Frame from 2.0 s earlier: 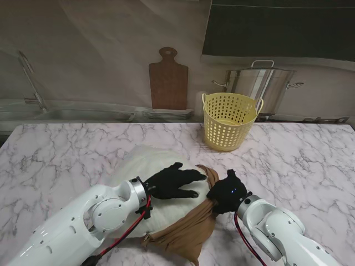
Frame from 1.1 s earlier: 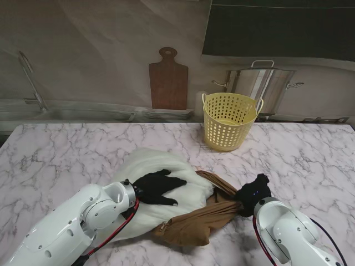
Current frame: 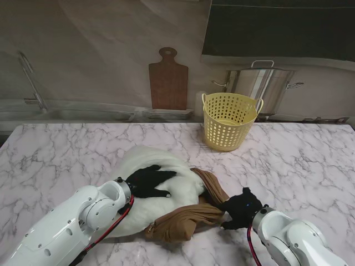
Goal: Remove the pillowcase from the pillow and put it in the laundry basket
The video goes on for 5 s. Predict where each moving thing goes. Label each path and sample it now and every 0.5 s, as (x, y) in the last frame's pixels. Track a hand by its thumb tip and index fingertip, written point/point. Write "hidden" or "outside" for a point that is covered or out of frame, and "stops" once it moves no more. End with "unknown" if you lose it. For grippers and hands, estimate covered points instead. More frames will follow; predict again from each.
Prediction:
white pillow: (150, 192) (148, 190) (146, 188) (148, 189) (150, 190) (144, 192) (142, 193) (140, 194) (136, 190) (135, 186) (137, 182)
brown pillowcase: (191, 212) (185, 207) (180, 206) (189, 209) (197, 212) (196, 201) (195, 198) (204, 202) (220, 205) (225, 205) (215, 204)
left robot hand: (169, 195)/(176, 173) (168, 193)/(175, 171) (172, 192)/(179, 170) (174, 190)/(180, 170) (175, 188)/(181, 170) (166, 187)/(170, 167) (165, 187)/(169, 166) (163, 185)/(167, 161) (152, 180)/(156, 161) (148, 176)/(151, 160) (154, 173)/(155, 158)
right robot hand: (222, 226)/(217, 207) (209, 213)/(212, 197) (195, 205)/(199, 190) (212, 226)/(204, 211) (227, 247)/(208, 232) (213, 227)/(209, 207) (207, 224)/(200, 199) (226, 216)/(223, 203) (254, 214)/(250, 201) (253, 208)/(250, 188) (213, 195)/(211, 162)

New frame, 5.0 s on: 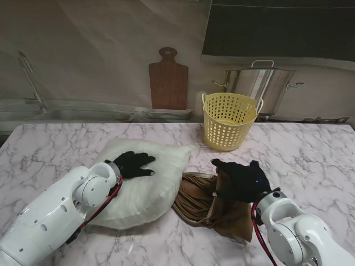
brown pillowcase: (215, 204) (211, 203) (210, 201) (213, 200) (238, 199) (236, 168) (228, 126) (220, 97) (219, 73) (225, 72) (225, 91)
left robot hand: (154, 173)/(155, 158) (154, 172)/(155, 157) (154, 172)/(155, 157) (154, 172)/(155, 157) (155, 172)/(156, 157) (157, 173)/(158, 158) (158, 173)/(159, 159) stops
right robot hand: (214, 194)/(212, 161) (200, 203)/(198, 166) (192, 218)/(191, 183) (209, 205)/(202, 187) (233, 201)/(228, 182) (231, 168)/(227, 149) (225, 124)/(222, 105) (218, 93)/(215, 75) (220, 74)/(217, 55) (226, 75)/(224, 56) (224, 92)/(220, 74)

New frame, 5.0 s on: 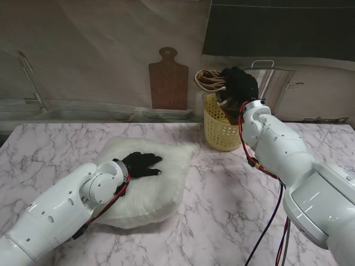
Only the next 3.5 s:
brown pillowcase: (225, 92) (224, 103) (223, 112) (223, 118) stops
left robot hand: (161, 173)/(162, 159) (162, 174)/(163, 160) (163, 174)/(164, 160) (163, 173)/(165, 159) (162, 169)/(163, 154) (162, 157)/(163, 142) (162, 146)/(162, 130) (161, 151)/(160, 139)
right robot hand: (224, 93)/(220, 75) (224, 104)/(217, 86) (226, 113)/(215, 96) (232, 117)/(221, 101) (238, 118)/(227, 101) (220, 132)/(214, 111) (203, 145)/(200, 121) (205, 163)/(205, 143)

